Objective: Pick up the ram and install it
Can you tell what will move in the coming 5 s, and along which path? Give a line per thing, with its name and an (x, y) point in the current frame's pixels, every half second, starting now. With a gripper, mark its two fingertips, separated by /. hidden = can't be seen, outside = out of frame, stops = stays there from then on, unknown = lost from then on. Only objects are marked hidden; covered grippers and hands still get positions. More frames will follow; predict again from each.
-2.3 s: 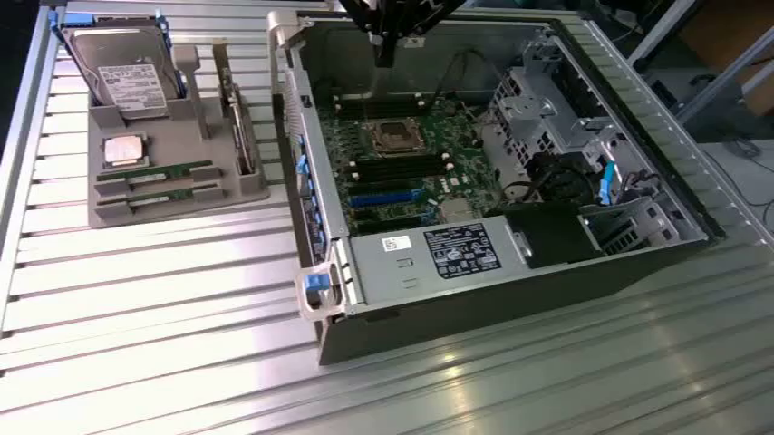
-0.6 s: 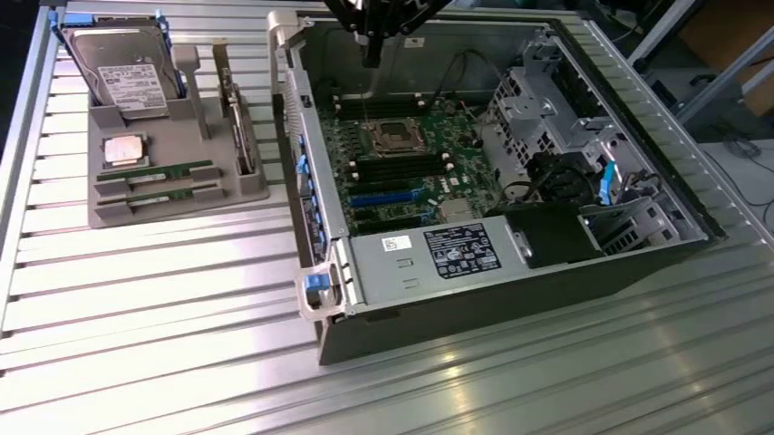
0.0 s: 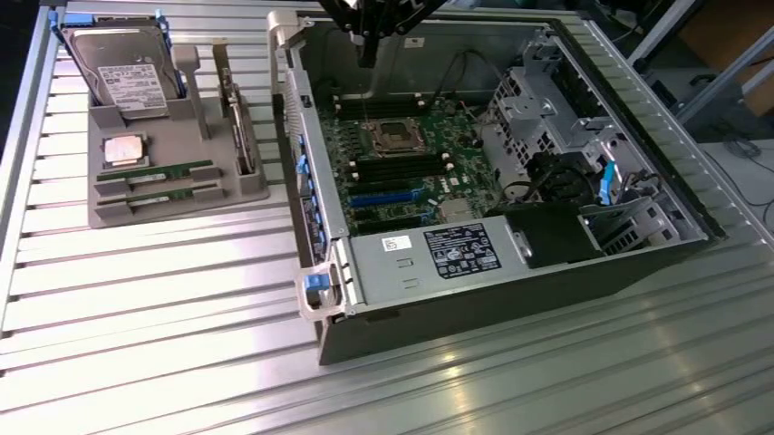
robot gripper: (363, 66)/(371, 66) (360, 66)/(369, 66) (358, 66)/(366, 66) (356, 67)/(365, 67) (355, 68)/(364, 68) (354, 68)/(362, 68) (353, 68)/(362, 68) (352, 68)/(361, 68) (351, 68)/(359, 68) stops

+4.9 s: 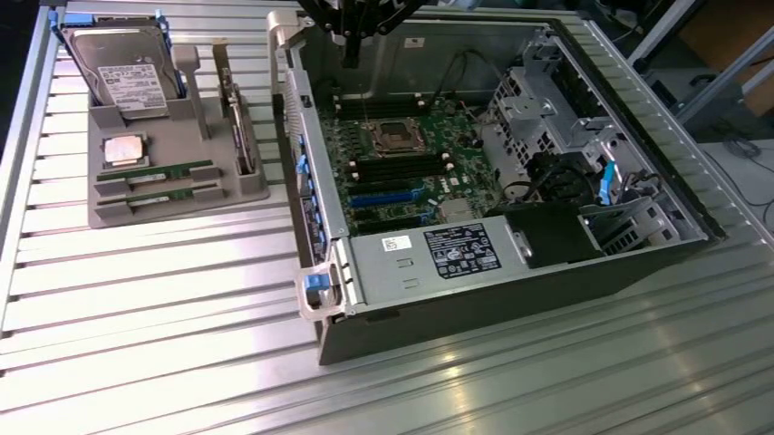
robot gripper: (346, 68)/(354, 68) (344, 68)/(353, 68) (343, 68)/(351, 68) (341, 68)/(350, 68) (339, 68)/(348, 68) (337, 68)/(345, 68) (335, 68)/(343, 68) (333, 68)/(342, 68) stops

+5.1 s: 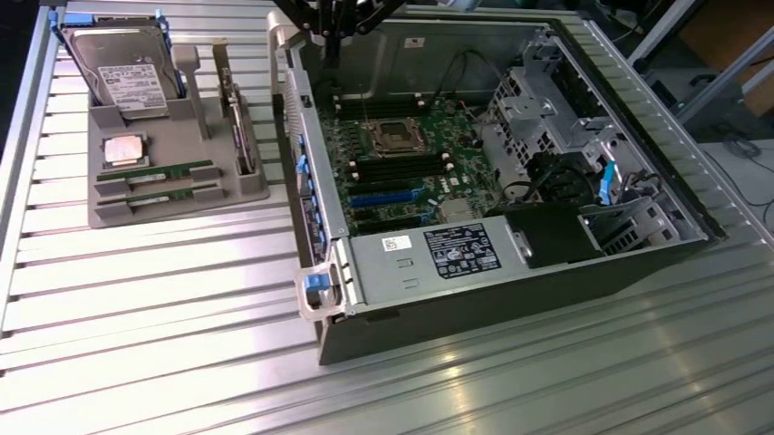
robot gripper: (328, 68)/(336, 68) (323, 68)/(331, 68) (316, 68)/(324, 68) (312, 68)/(320, 68) (307, 68)/(315, 68) (302, 69)/(310, 69) (297, 69)/(306, 69) (293, 69)/(302, 69) (290, 69)/(299, 69) stops

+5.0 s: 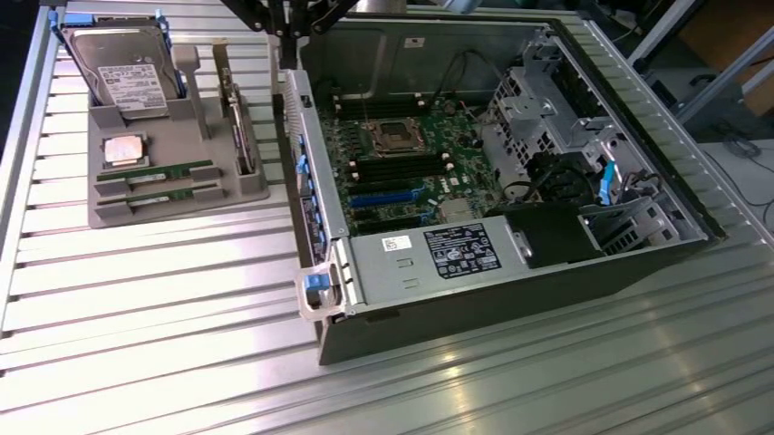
robot gripper: (284, 69)/(293, 69) (281, 69)/(290, 69) (278, 69)/(287, 69) (275, 69)/(284, 69) (272, 69)/(281, 69) (268, 69)/(277, 69) (264, 69)/(272, 69) (259, 69)/(267, 69) (254, 70)/(262, 70) stops

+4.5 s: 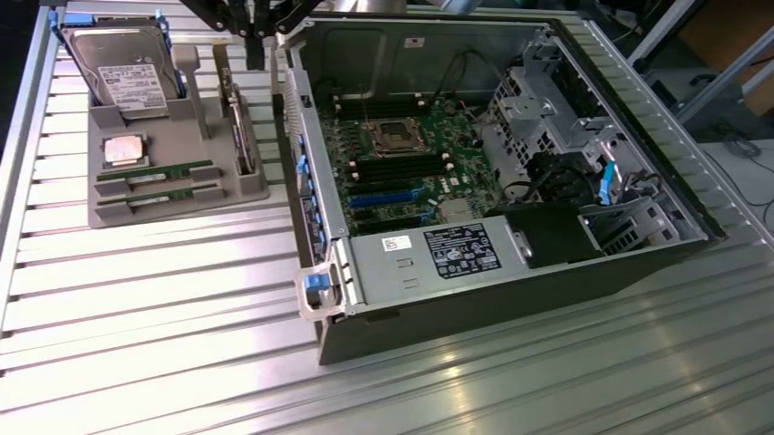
robot gripper: (252, 70)/(260, 70) (248, 70)/(257, 70) (244, 70)/(253, 70) (239, 70)/(249, 70) (233, 70)/(243, 70) (227, 70)/(236, 70) (221, 70)/(230, 70) (216, 70)/(225, 70) (211, 70)/(220, 70) (207, 70)/(215, 70) (204, 70)/(212, 70)

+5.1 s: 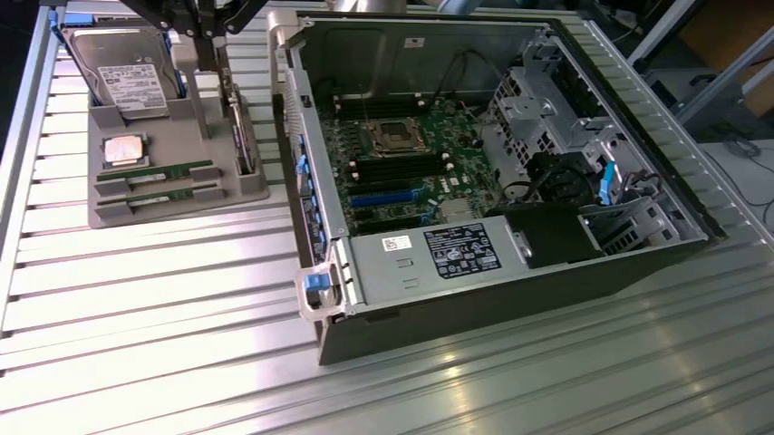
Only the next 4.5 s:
robot gripper: (203, 70)/(212, 70) (199, 70)/(208, 70) (196, 71)/(206, 71) (190, 71)/(199, 71) (184, 71)/(192, 71) (178, 71)/(186, 71) (171, 71)/(179, 71) (165, 71)/(174, 71) stops

